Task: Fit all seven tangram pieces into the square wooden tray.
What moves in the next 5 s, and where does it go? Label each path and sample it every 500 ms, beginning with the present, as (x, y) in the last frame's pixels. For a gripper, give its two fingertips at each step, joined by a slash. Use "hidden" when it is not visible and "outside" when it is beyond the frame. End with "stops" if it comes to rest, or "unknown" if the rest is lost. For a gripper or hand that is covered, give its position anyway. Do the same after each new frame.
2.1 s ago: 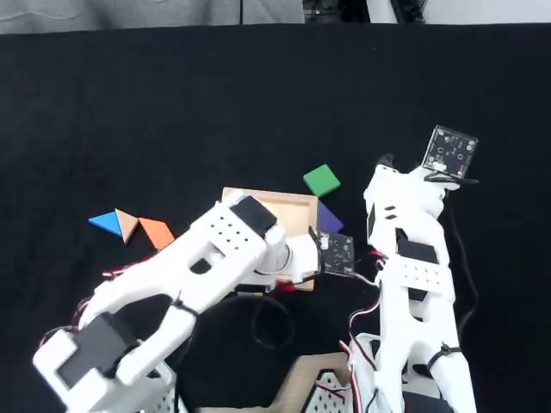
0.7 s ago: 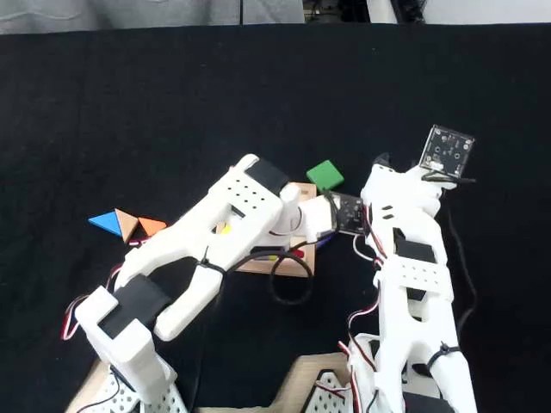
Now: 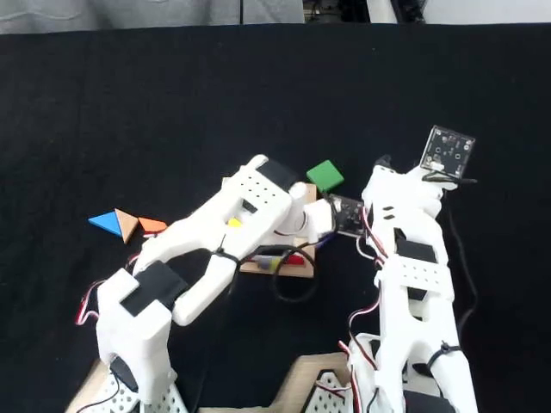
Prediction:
left gripper: (265, 266)/(275, 267) (272, 280)/(280, 280) (213, 219)/(221, 206) (147, 211)/(148, 198) (102, 262)/(105, 256) (93, 273)/(96, 268) stops
right gripper: (376, 204)/(383, 206) (376, 200)/(383, 201) (372, 200)/(379, 201) (324, 221)/(331, 218) (278, 262)/(283, 257) (264, 252)/(269, 246) (262, 217)/(267, 212) (262, 200)/(267, 196) (248, 192)/(253, 188) (251, 194)/(256, 190) (277, 213)/(283, 209)

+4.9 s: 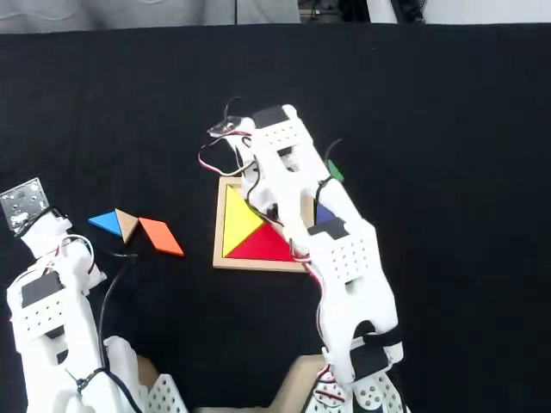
square wooden tray: (263, 225) (264, 225) (264, 225) (260, 227) (251, 232) stops
large yellow triangle: (238, 222) (238, 223) (238, 223) (233, 226) (223, 235) stops
large red triangle: (263, 246) (262, 247) (262, 247) (258, 249) (253, 255) stops
orange parallelogram: (161, 237) (161, 237) (161, 237) (161, 237) (161, 237) (161, 237) (161, 237) (161, 237) hidden hidden (150, 238)
left gripper: (94, 273)/(97, 268) (94, 273)/(97, 268) (94, 273)/(97, 268) (94, 273)/(97, 268) (94, 273)/(97, 268) (92, 269)/(96, 265) (65, 263)/(70, 257) (36, 294)/(41, 287) (25, 309)/(30, 302) stops
right gripper: (270, 217)/(276, 213) (304, 197)/(310, 194) (308, 209)/(315, 206) (298, 208)/(305, 205) (284, 207)/(291, 205) (299, 187)/(306, 185) (263, 217)/(273, 211) (185, 233)/(201, 222) (145, 241)/(167, 226) (138, 244)/(163, 228) (140, 244)/(158, 231)

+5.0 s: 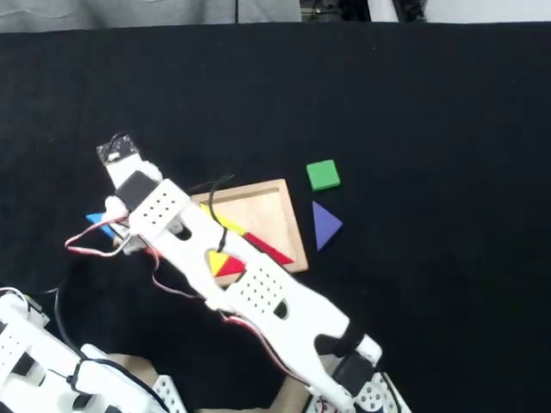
orange parallelogram: (150, 238) (154, 196) (268, 141) (304, 210) (280, 232) stops
left gripper: (26, 308)/(31, 301) (27, 307)/(32, 300) (30, 303)/(35, 296) (38, 305)/(43, 298) stops
right gripper: (140, 244)/(158, 231) (146, 203)/(164, 189) (257, 148)/(279, 137) (294, 216)/(313, 206) (270, 237)/(289, 229) (268, 240)/(288, 231) (306, 219)/(329, 212) (316, 223)/(341, 214) stops

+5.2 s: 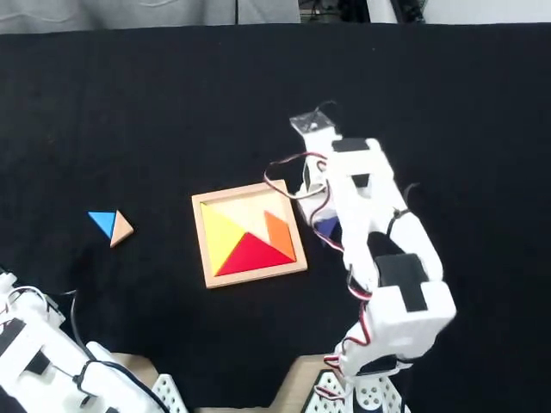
purple triangle: (325, 219) (318, 193) (302, 182) (282, 186) (266, 191) (268, 198) stops
left gripper: (38, 305)/(43, 298) (49, 303)/(54, 296) (73, 298)/(81, 291) (81, 296)/(89, 290) (87, 295)/(95, 289) stops
right gripper: (314, 223)/(337, 213) (309, 199)/(329, 187) (295, 192)/(311, 176) (278, 196)/(291, 178) (263, 200)/(275, 182) (263, 206)/(277, 188) (262, 207)/(278, 188) (262, 201)/(282, 181) (260, 198)/(280, 180) (256, 204)/(276, 187) (269, 197)/(288, 181)

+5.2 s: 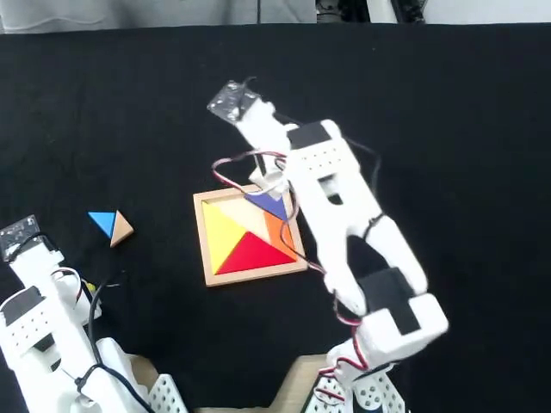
left gripper: (87, 295)/(95, 289) (64, 258)/(76, 251) (110, 220)/(129, 217) (111, 227)/(148, 218) (107, 227)/(153, 218) (106, 225)/(154, 217) (108, 225)/(156, 218) (110, 232)/(158, 225) (103, 234)/(147, 227) (100, 235)/(143, 228) (104, 232)/(150, 225)
right gripper: (274, 194)/(293, 178) (305, 177)/(333, 167) (311, 176)/(343, 166) stops

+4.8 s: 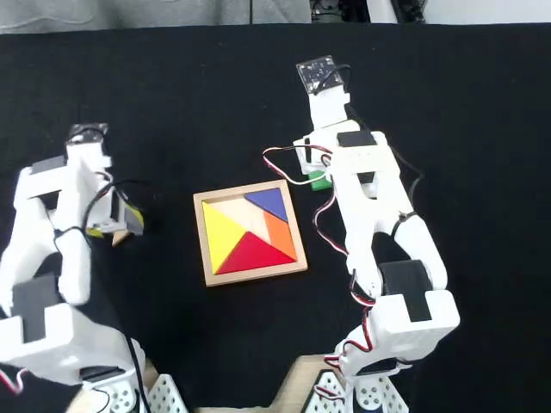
small tan triangle: (121, 229) (121, 229) (125, 230) (128, 231) (129, 230) (130, 230) (121, 224) (119, 224) (119, 225) (116, 226) (108, 229)
left gripper: (100, 236)/(143, 228) (111, 225)/(161, 220) (111, 229)/(157, 226) (111, 233)/(152, 231) (115, 233)/(157, 232) (125, 233)/(167, 237) (115, 226)/(156, 229) (109, 226)/(150, 226) (106, 227)/(146, 226) (98, 226)/(134, 226) (99, 234)/(114, 234)

